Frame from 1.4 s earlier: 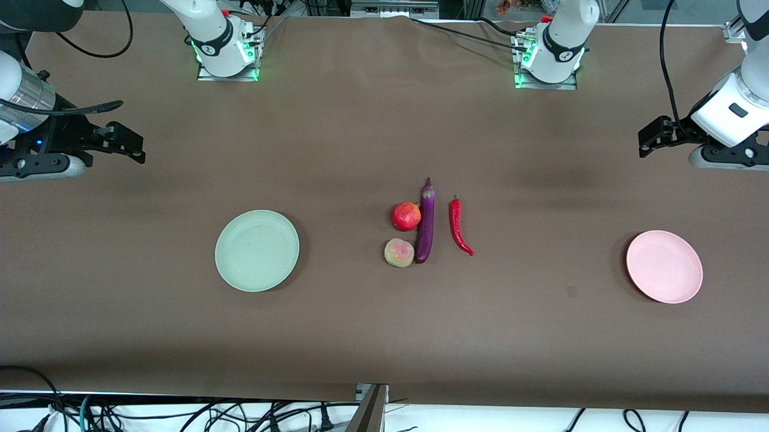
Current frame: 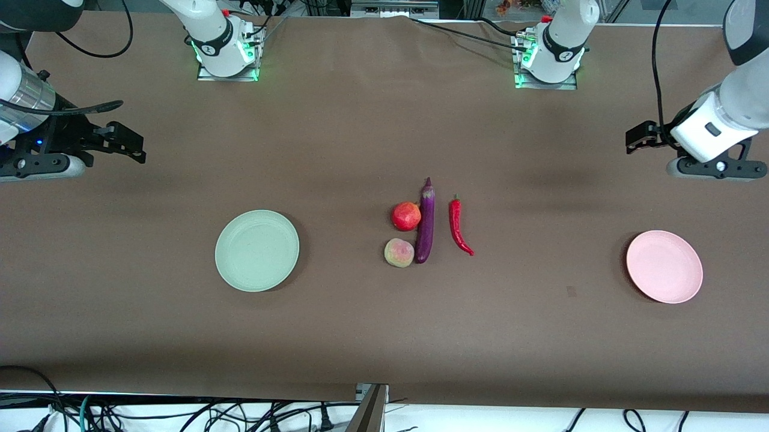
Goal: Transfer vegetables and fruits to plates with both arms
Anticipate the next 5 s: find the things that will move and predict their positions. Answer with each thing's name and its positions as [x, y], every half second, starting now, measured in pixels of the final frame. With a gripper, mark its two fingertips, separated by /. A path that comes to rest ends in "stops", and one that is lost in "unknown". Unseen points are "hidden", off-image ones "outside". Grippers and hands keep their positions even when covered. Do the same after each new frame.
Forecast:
red chili pepper: [459, 227] [459, 227] [459, 227] [459, 227] [459, 227] [459, 227] hidden hidden hidden [651, 267] [652, 265]
robot's left gripper: [629, 149]/[676, 152] [571, 179]/[609, 183] [488, 213]/[523, 211] [447, 221]/[479, 217] [449, 221]/[463, 220] [461, 220]/[467, 220] [552, 216]/[559, 217] [649, 237]/[656, 241] [659, 261]/[665, 267] [655, 254]/[676, 279] [655, 252]/[679, 281]
robot's right gripper: [96, 162]/[143, 159] [103, 159]/[147, 155] [108, 158]/[152, 154] [111, 158]/[155, 153] [107, 158]/[152, 153] [107, 158]/[152, 153] [154, 178]/[194, 173] [263, 192]/[300, 194] [357, 198]/[390, 204] [384, 212]/[416, 217] [386, 212]/[417, 216]

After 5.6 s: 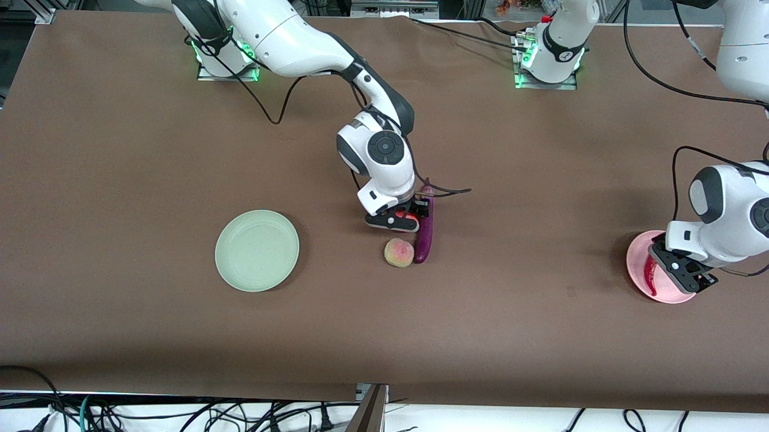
red pomegranate: [406, 216] [368, 223] [265, 256] [249, 262] stops
purple eggplant: [425, 223] [424, 223] [424, 223] [424, 223] [424, 223] [424, 223] [446, 228] [525, 243] [644, 249] [691, 252] [683, 263]
robot's left gripper: [656, 254]/[681, 283] [651, 249]/[675, 279] [591, 246]/[620, 271] [513, 241]/[545, 254] [422, 235]/[455, 240] [412, 218]/[441, 224] [426, 223]/[439, 225] [520, 240]/[532, 242] [653, 243]/[666, 248] [681, 248]/[694, 254] [684, 253]/[717, 267]
robot's right gripper: [391, 214]/[417, 218] [348, 222]/[378, 223] [248, 254]/[278, 250] [228, 259]/[257, 257] [251, 260]/[286, 260] [315, 233]/[349, 236] [338, 219]/[372, 221] [347, 223]/[382, 224] [385, 228]/[418, 227] [383, 245]/[416, 240] [381, 256]/[413, 251]

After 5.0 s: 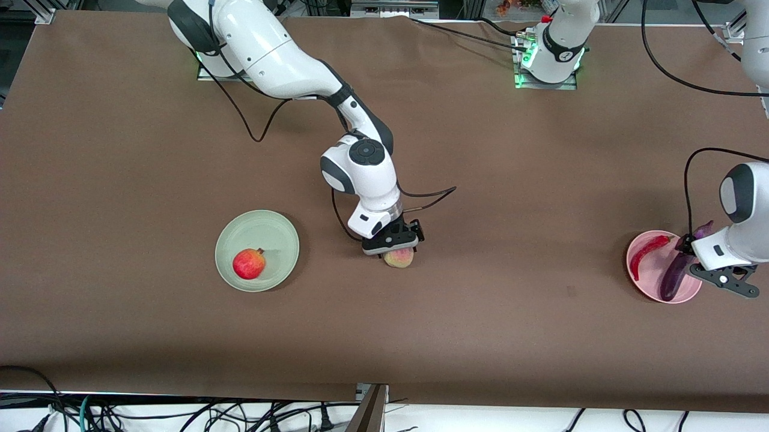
pale pink peach: [399, 252] [398, 253] [395, 257] hidden hidden [268, 248] [263, 245] stops
robot's left gripper: [683, 254]/[713, 266] [681, 245]/[725, 263] [664, 212]/[711, 225] [673, 198]/[725, 211] [667, 150]/[722, 156] [641, 142]/[692, 146] [648, 143]/[699, 145] [656, 141]/[707, 143] stops
robot's right gripper: [381, 256]/[413, 250] [383, 260]/[412, 254] [375, 265]/[400, 261] [313, 267]/[340, 257] [263, 251]/[289, 241] [250, 256]/[277, 247] [241, 251]/[274, 240] [211, 214]/[249, 200] [137, 127]/[183, 113] [101, 121]/[147, 109] [103, 124]/[150, 111]

